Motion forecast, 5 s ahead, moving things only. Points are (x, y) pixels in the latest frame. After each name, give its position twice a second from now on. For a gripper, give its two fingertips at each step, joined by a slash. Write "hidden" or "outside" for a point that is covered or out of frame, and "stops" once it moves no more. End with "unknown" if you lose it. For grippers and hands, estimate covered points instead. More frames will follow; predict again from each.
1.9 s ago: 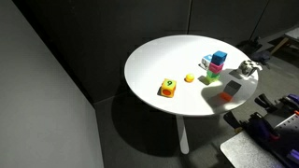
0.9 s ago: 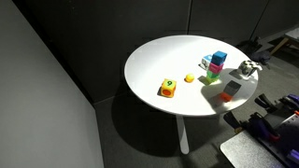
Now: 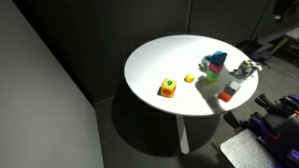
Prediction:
gripper: (292, 15)/(279, 24) (273, 25)/(261, 32) (267, 37)/(255, 43) (260, 43)/(249, 49) (260, 44)/(248, 50) (260, 46)/(249, 52) (260, 52)/(249, 58) (255, 57)/(246, 62) (254, 59)/(245, 64) (254, 61)/(245, 66) (252, 63)/(245, 67)

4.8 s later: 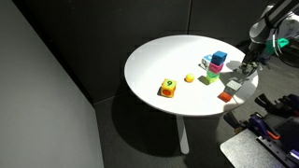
black and white patterned soft cube: (248, 68) (247, 64) (245, 60) (242, 56) (235, 53) (228, 51) (222, 50) (219, 51) (216, 52) (213, 53) (213, 53)
gripper: (253, 62)/(244, 67) (250, 63)/(246, 66) (250, 59)/(247, 60) (244, 53)/(243, 54) (236, 50)/(235, 51) (230, 47)/(228, 48) (224, 46)/(222, 47) (221, 46)/(218, 47) (218, 49)/(216, 49) (215, 49)/(214, 50) (215, 49)/(213, 50)

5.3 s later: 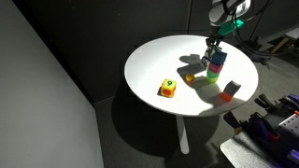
gripper: (216, 48)/(211, 50) (221, 46)/(211, 52) (223, 46)/(212, 51) (221, 45)/(212, 50) (218, 45)/(209, 49) (218, 43)/(209, 47) (220, 43)/(211, 47) (220, 43)/(211, 48) (219, 43)/(211, 48) (219, 40)/(210, 44) (220, 36)/(212, 40)

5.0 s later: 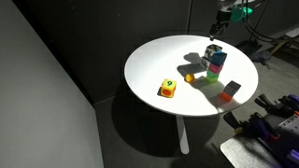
gripper: (220, 36)/(212, 40) (219, 31)/(212, 36) (219, 33)/(214, 39) (221, 37)/(217, 43) (223, 39)/(217, 45) (223, 40)/(217, 46) (223, 40)/(217, 46) (218, 40)/(213, 45) (209, 39)/(205, 46) (198, 42)/(194, 49) (190, 50)/(187, 58)

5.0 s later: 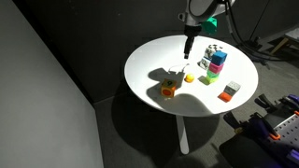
gripper: (190, 50)/(187, 58) (186, 55)/(181, 63) (185, 56)/(180, 63) (185, 56)/(180, 63) (183, 58)/(178, 66) (178, 63)/(174, 71) (175, 70)/(172, 79) (173, 75)/(171, 84) (170, 77)/(168, 86) (169, 78)/(167, 88) (170, 81)/(168, 89)

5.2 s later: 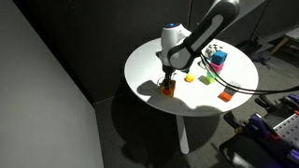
yellow and orange number cube: (168, 88) (169, 81) (173, 74) (177, 66) (179, 61) (179, 56) (179, 54) (179, 54) (179, 50) (183, 44) (187, 40)
gripper: (169, 82)/(167, 88) (170, 77)/(169, 81) (173, 67)/(172, 70) (178, 60)/(176, 63) (180, 57)/(179, 60) (181, 51)/(179, 54) (181, 49)/(178, 51) (181, 49)/(178, 51) (181, 47)/(178, 49) (184, 37)/(181, 39) (193, 34)/(190, 36)

